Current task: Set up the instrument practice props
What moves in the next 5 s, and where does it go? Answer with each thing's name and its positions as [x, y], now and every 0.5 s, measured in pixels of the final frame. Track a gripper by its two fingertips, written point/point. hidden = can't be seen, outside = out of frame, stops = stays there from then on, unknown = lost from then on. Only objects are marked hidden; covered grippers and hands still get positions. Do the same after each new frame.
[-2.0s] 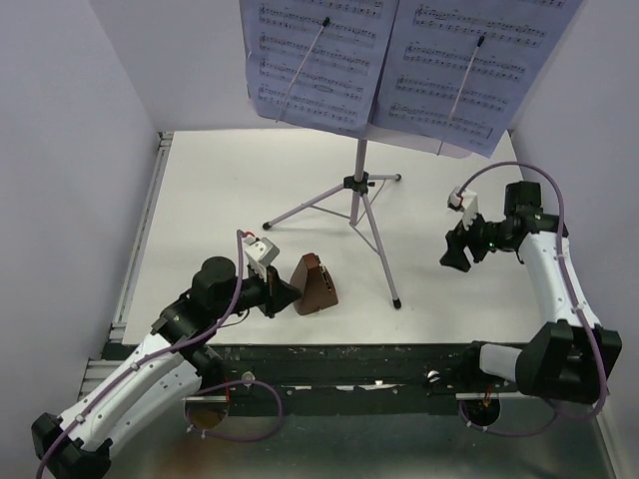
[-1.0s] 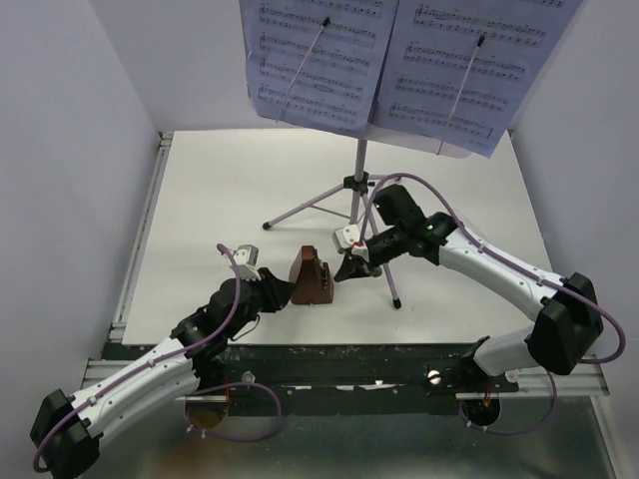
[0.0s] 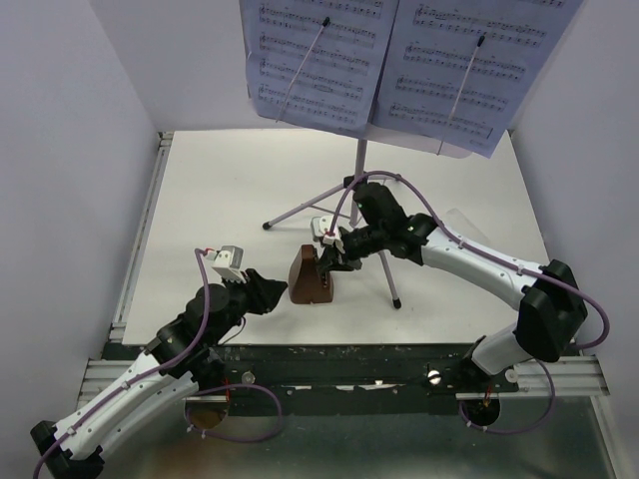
robot's left gripper: [276, 282]/[285, 282] [276, 282]/[286, 283] [277, 283]/[287, 284] [277, 283]/[288, 284] [278, 284]/[295, 288] [286, 248]/[307, 279] [303, 239]/[314, 273] [311, 244]/[315, 261] [312, 248]/[315, 266] stops
robot's right gripper: [319, 270]/[318, 265] [321, 269]/[320, 265] [319, 267]/[319, 263] [319, 273]/[317, 254] [320, 275]/[316, 252] [320, 278]/[315, 255] [319, 278]/[314, 256] [319, 277]/[316, 254] [318, 262]/[316, 239] [318, 265]/[316, 244] [317, 269]/[315, 250]

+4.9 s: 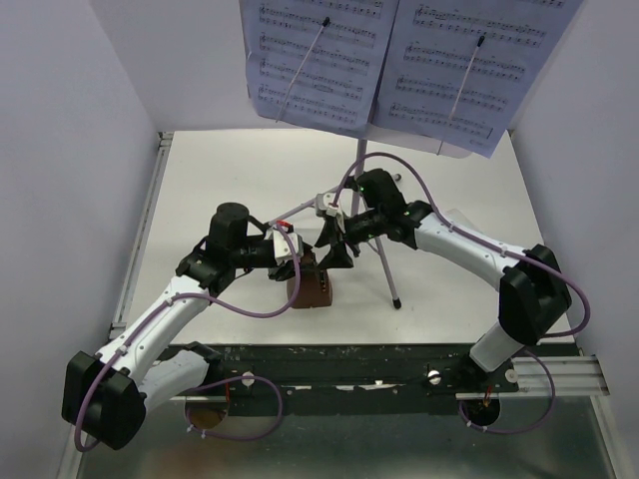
robot's right gripper: [318, 268]/[315, 248] [316, 265]/[315, 254] [317, 263]/[317, 260] [319, 259]/[319, 256] [320, 258]/[321, 246] [321, 268]/[321, 252] [316, 269]/[316, 251] [317, 262]/[318, 254] [314, 261]/[315, 250] [315, 258]/[315, 258] [315, 254]/[315, 254]

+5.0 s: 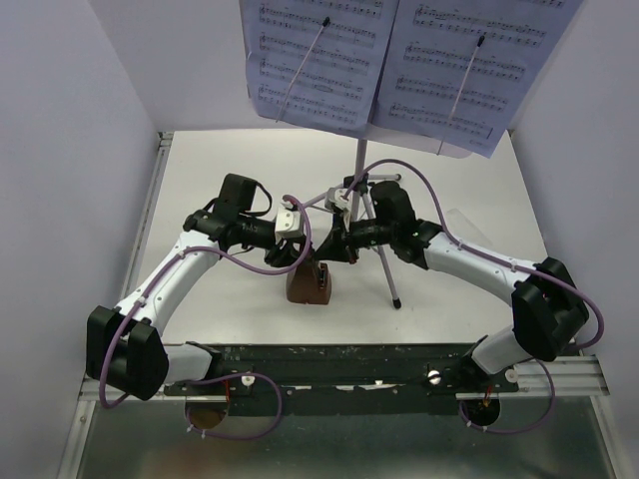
robot's left gripper: [313, 248]/[312, 263] [313, 249]/[312, 264] [315, 250]/[313, 265] [315, 250]/[313, 265] [314, 250]/[312, 265] [314, 250]/[312, 266] [312, 250]/[311, 269] [297, 224]/[305, 262] [267, 254]/[289, 277] [246, 272]/[272, 280] [246, 272]/[272, 280]
robot's right gripper: [315, 254]/[315, 254] [326, 250]/[326, 246] [321, 259]/[321, 259] [322, 265]/[322, 265] [319, 263]/[319, 263] [321, 257]/[324, 246] [340, 271]/[336, 246] [367, 290]/[356, 264] [391, 329]/[379, 302] [336, 306]/[329, 280] [328, 325]/[317, 299]

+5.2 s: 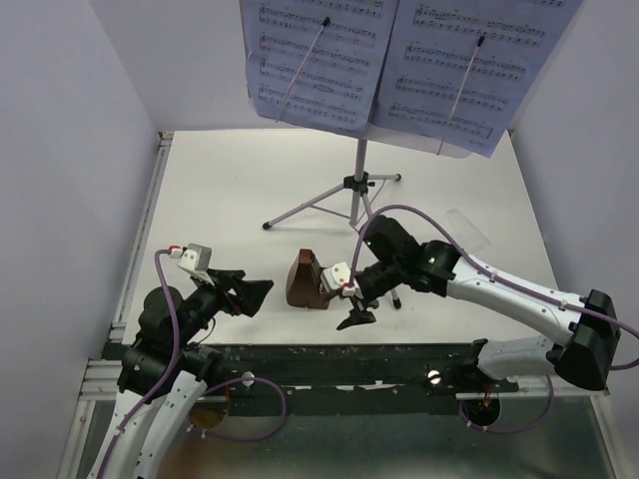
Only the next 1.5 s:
robot's left gripper: [246, 272]/[272, 280] [246, 272]/[272, 280] [231, 244]/[263, 249] [215, 250]/[250, 256]
robot's right gripper: [338, 326]/[325, 299] [384, 286]/[386, 255] [471, 228]/[503, 226] [494, 223]/[533, 226]

